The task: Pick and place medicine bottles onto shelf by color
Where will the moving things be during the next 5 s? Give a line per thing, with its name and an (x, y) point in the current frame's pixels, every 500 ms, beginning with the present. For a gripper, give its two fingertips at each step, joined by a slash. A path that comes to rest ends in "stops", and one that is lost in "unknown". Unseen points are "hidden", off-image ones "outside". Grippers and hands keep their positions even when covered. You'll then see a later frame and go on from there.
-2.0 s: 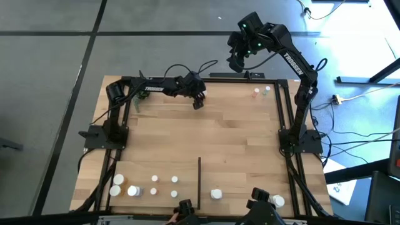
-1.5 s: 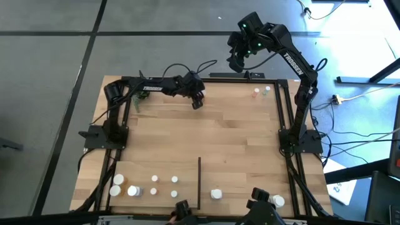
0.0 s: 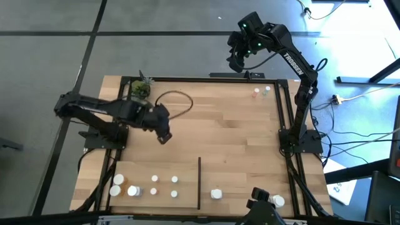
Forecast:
orange bottle with white cap: hidden (151, 136) (139, 146) (128, 155) (126, 159) (128, 161) stops
robot's left gripper: (163, 122)/(168, 128) (149, 135)/(154, 141) (137, 145)/(143, 149) (123, 156)/(130, 159) (120, 158)/(127, 162) (124, 159)/(130, 164) (124, 161)/(129, 167) stops
robot's right gripper: (227, 60)/(230, 53) (223, 62)/(225, 56) (219, 81)/(215, 73) (217, 89)/(212, 82) (217, 89)/(212, 82) (217, 89)/(212, 82) (217, 89)/(212, 82) (219, 91)/(214, 84) stops

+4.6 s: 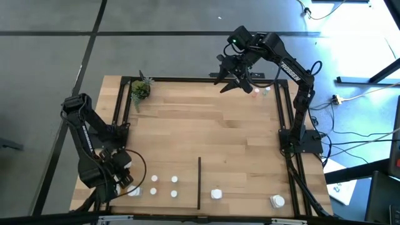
robot's left gripper: (124, 162)/(128, 169) (125, 161)/(130, 168) (125, 161)/(129, 168) (126, 160)/(130, 168) (126, 160)/(131, 169) (125, 162)/(130, 173) (127, 157)/(131, 169) (140, 146)/(146, 156) (141, 154)/(146, 164) (136, 162)/(141, 172) (134, 163)/(139, 173)

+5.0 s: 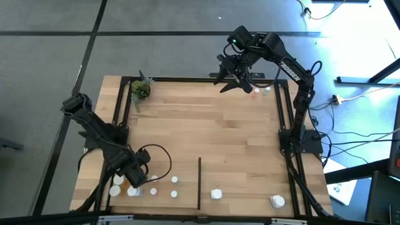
robot's left gripper: (134, 163)/(139, 173) (139, 168)/(143, 179) (135, 170)/(140, 179) (130, 168)/(136, 177) (137, 160)/(143, 170) (150, 132)/(155, 142) (151, 113)/(158, 121) (149, 108)/(157, 116) (148, 108)/(153, 118) (144, 104)/(147, 116) (143, 104)/(147, 115)
robot's right gripper: (220, 92)/(215, 85) (220, 92)/(215, 85) (220, 92)/(215, 85) (220, 92)/(215, 85) (220, 92)/(215, 85) (220, 92)/(215, 85) (219, 91)/(214, 84) (218, 93)/(216, 87) (219, 126)/(218, 119) (220, 153)/(219, 144) (226, 172)/(223, 163)

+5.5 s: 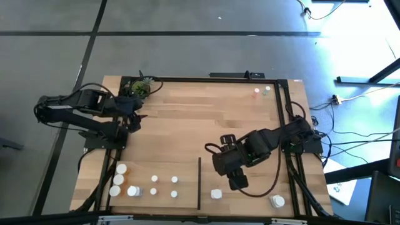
robot's left gripper: (144, 104)/(147, 115) (144, 104)/(147, 115) (144, 104)/(147, 115) (148, 110)/(150, 121) (150, 112)/(150, 124) (150, 112)/(150, 124) (150, 112)/(151, 124) (154, 125)/(150, 136) stops
robot's right gripper: (226, 171)/(223, 161) (236, 149)/(235, 138) (236, 164)/(234, 154) (227, 177)/(225, 168) (225, 181)/(224, 172) (226, 188)/(224, 179) (222, 195)/(219, 187) stops

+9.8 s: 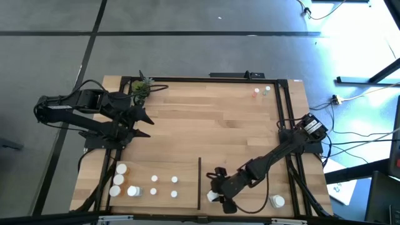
white square medicine bottle: (213, 196) (218, 191) hidden (204, 123) (182, 122) (170, 128) (164, 132) (163, 133) stops
robot's right gripper: (213, 200)/(211, 192) (219, 195)/(219, 186) (225, 170)/(227, 161) (210, 133)/(212, 125) (180, 124)/(181, 116) (169, 131)/(169, 124) (163, 135)/(163, 128) (162, 137)/(162, 130) (161, 137)/(161, 131) (161, 139)/(161, 132) (160, 141)/(160, 132)

